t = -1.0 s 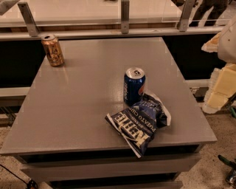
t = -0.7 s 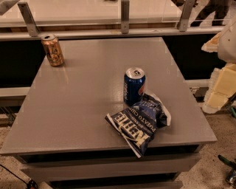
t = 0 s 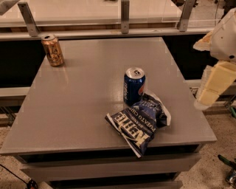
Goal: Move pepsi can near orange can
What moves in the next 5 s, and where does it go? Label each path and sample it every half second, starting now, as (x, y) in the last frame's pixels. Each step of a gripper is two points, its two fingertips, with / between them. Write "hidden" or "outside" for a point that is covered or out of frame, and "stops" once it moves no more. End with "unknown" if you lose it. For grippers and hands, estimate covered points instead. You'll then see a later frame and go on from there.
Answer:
blue pepsi can: (134, 87) (134, 87) (134, 87) (134, 88) (133, 90) (132, 91) (132, 91) (128, 85) (118, 70) (99, 57) (82, 53)
robot gripper: (199, 107)/(194, 47) (167, 98)/(165, 50) (147, 93)/(148, 51) (135, 92)/(137, 56) (129, 95)/(130, 68) (125, 97)/(126, 75) (125, 97)/(125, 75) (121, 90)/(122, 69) (111, 72)/(112, 54) (92, 59)/(92, 42) (75, 56)/(75, 39)

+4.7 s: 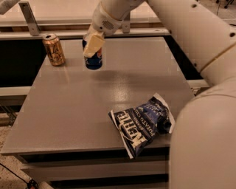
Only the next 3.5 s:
blue pepsi can: (93, 52) (77, 53) (70, 52) (70, 52) (70, 53) (70, 54) stops
robot gripper: (86, 55)/(86, 38) (70, 56)/(69, 39) (63, 56)/(62, 40) (62, 56)/(62, 39) (62, 56)/(61, 40) (62, 57)/(61, 40) (61, 60)/(61, 40) (61, 63)/(61, 40)

